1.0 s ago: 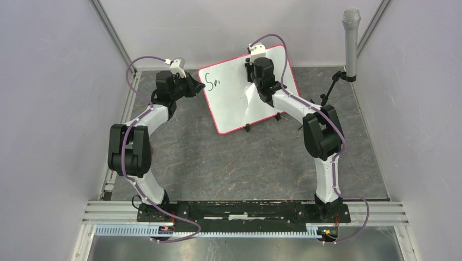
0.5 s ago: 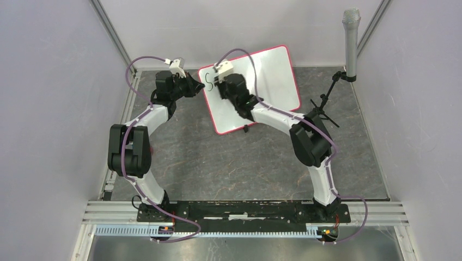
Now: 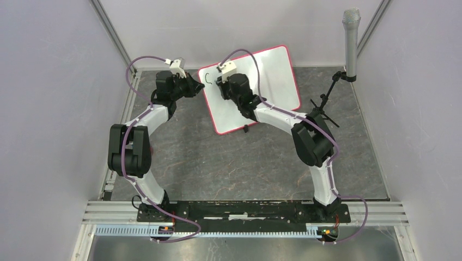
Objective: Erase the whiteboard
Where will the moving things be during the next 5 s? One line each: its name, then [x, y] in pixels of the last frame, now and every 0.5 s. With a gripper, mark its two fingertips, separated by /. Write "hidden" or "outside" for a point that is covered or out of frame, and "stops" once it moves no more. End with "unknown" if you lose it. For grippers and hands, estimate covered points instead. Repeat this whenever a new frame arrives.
robot's right gripper: [222, 85]/[225, 84] [212, 84]/[216, 83] [215, 83]/[219, 81] [210, 80]/[213, 79] [207, 81]/[210, 79] [212, 75]/[215, 73] [208, 80]/[211, 78] [212, 75]/[216, 73] [212, 66]/[215, 65] [206, 75]/[209, 73] [219, 66]/[223, 64]

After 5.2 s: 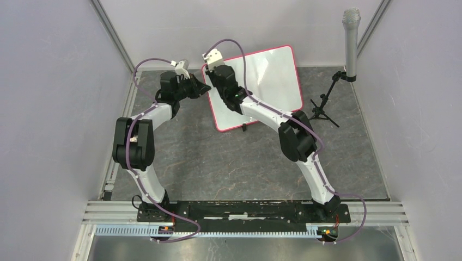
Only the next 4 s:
robot's left gripper: [209, 87]/[210, 87] [208, 88]/[210, 88] [208, 89]/[209, 89] [208, 89]/[209, 89] [208, 89]/[209, 89] [198, 83]/[210, 83] [180, 70]/[196, 70] [187, 72]/[203, 81] [169, 96]/[187, 115]
robot's right gripper: [212, 71]/[216, 69] [217, 71]/[220, 69] [211, 73]/[215, 71] [256, 72]/[260, 71] [266, 106]/[270, 105] [265, 153]/[270, 151] [260, 152]/[277, 141] [276, 129]/[298, 119] [288, 122]/[312, 113]

